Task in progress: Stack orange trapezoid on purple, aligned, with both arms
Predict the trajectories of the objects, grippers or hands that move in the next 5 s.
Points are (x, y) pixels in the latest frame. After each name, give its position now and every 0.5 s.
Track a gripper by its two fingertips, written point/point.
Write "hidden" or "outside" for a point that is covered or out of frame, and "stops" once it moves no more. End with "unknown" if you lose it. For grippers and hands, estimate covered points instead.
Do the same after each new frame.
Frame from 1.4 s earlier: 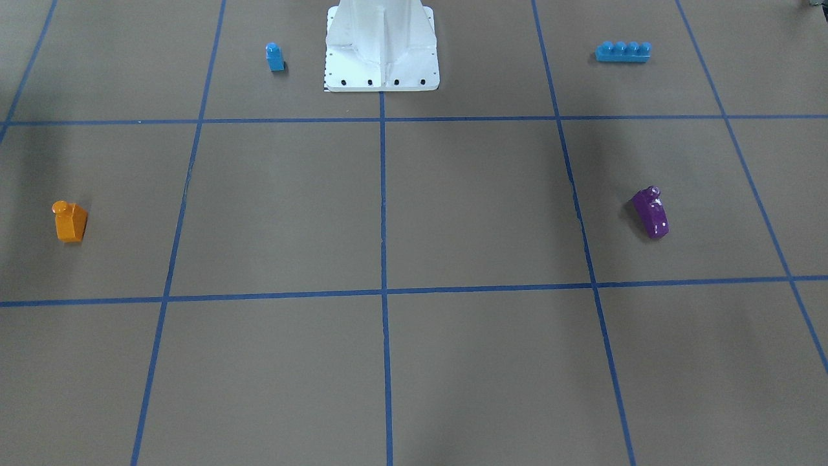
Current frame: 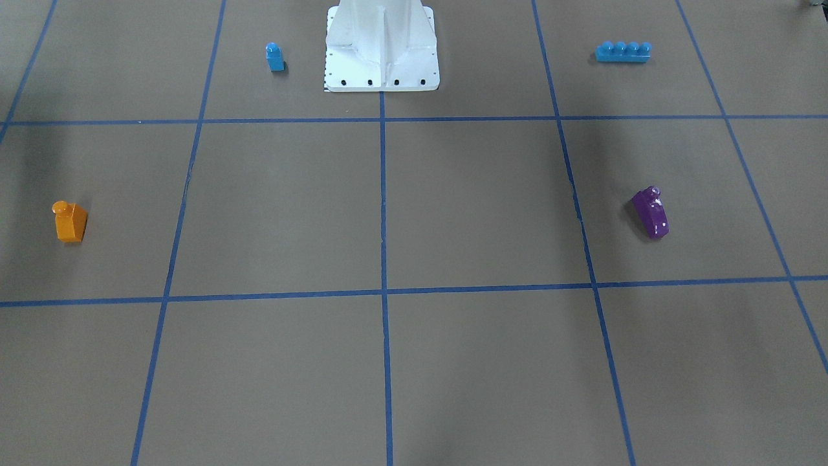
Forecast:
purple trapezoid block: (649, 212) (649, 212) (649, 212) (649, 212) (649, 212) (649, 212) (649, 212) (629, 212) (563, 213) (496, 213) (457, 217)
robot's left gripper: outside outside outside/(824, 179) (743, 196)/(704, 201) (680, 192)/(644, 200) (664, 195)/(627, 203) (663, 197)/(629, 205) (655, 202)/(632, 207) (636, 207)/(622, 210) (513, 199)/(497, 200) (412, 205)/(395, 205)

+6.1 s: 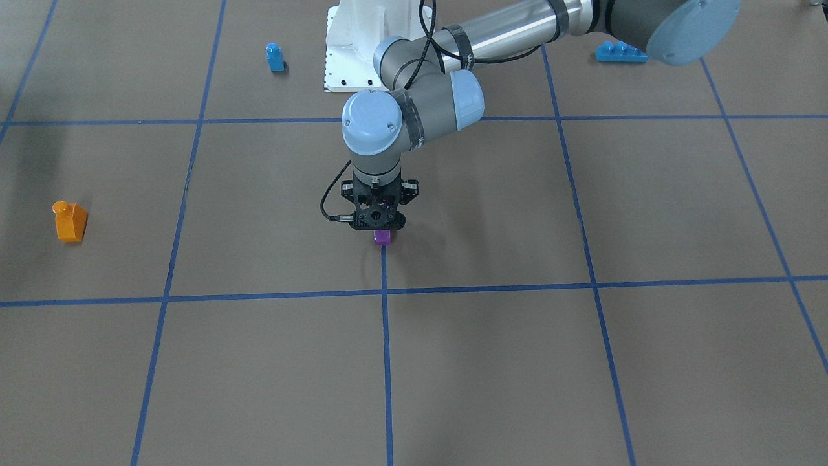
orange trapezoid block: (70, 221) (70, 221) (70, 221) (70, 221) (70, 221) (70, 221) (70, 221) (75, 224) (93, 232) (111, 239) (197, 225)
robot's left gripper: (389, 208)/(373, 208) (389, 207)/(373, 207) (389, 207)/(373, 207) (392, 207)/(370, 206) (403, 212)/(361, 211) (418, 222)/(369, 223) (422, 224)/(373, 226) (425, 224)/(375, 227) (425, 223)/(376, 227) (433, 222)/(384, 224) (499, 209)/(451, 207)
robot's right gripper: outside outside outside outside outside (48, 215)/outside (82, 211)/(36, 213) (93, 213)/(47, 215) (86, 218)/(69, 219) (115, 231)/(98, 233) (237, 228)/(219, 229)

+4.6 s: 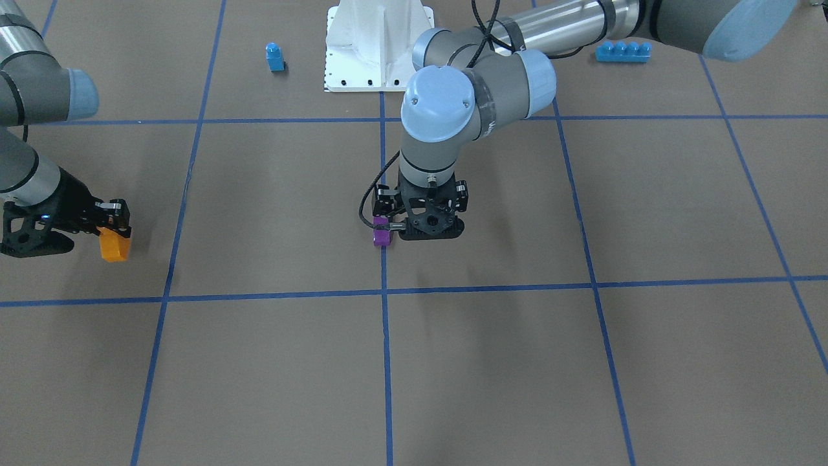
orange trapezoid block: (114, 241) (217, 222) (320, 203) (373, 194) (375, 195) (377, 197) stops
robot's left gripper: (441, 219)/(392, 221) (513, 208)/(465, 205) (560, 210)/(512, 207) stops
robot's right gripper: (129, 234)/(111, 236) (267, 221)/(249, 222) (369, 192)/(352, 193) (385, 186)/(368, 188) (386, 191)/(369, 192) (387, 194)/(370, 195) (388, 196)/(371, 197) (388, 197)/(372, 198) (387, 198)/(371, 199) (387, 199)/(370, 199) (399, 195)/(360, 197)

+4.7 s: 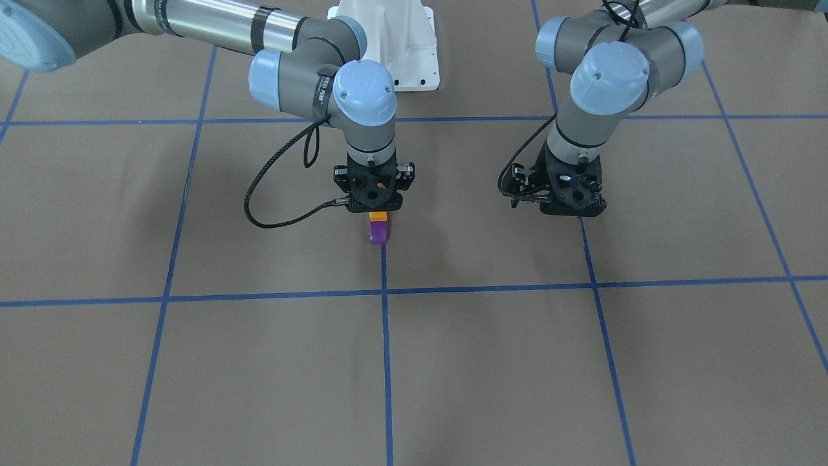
robot's left gripper: (562, 207)/(515, 205) (567, 203)/(519, 200) (655, 202)/(605, 196) (806, 213)/(751, 202) outside outside outside outside outside stops
robot's right gripper: (390, 198)/(368, 199) (397, 191)/(351, 194) (263, 197)/(212, 201) (51, 219)/outside outside outside outside outside outside outside outside

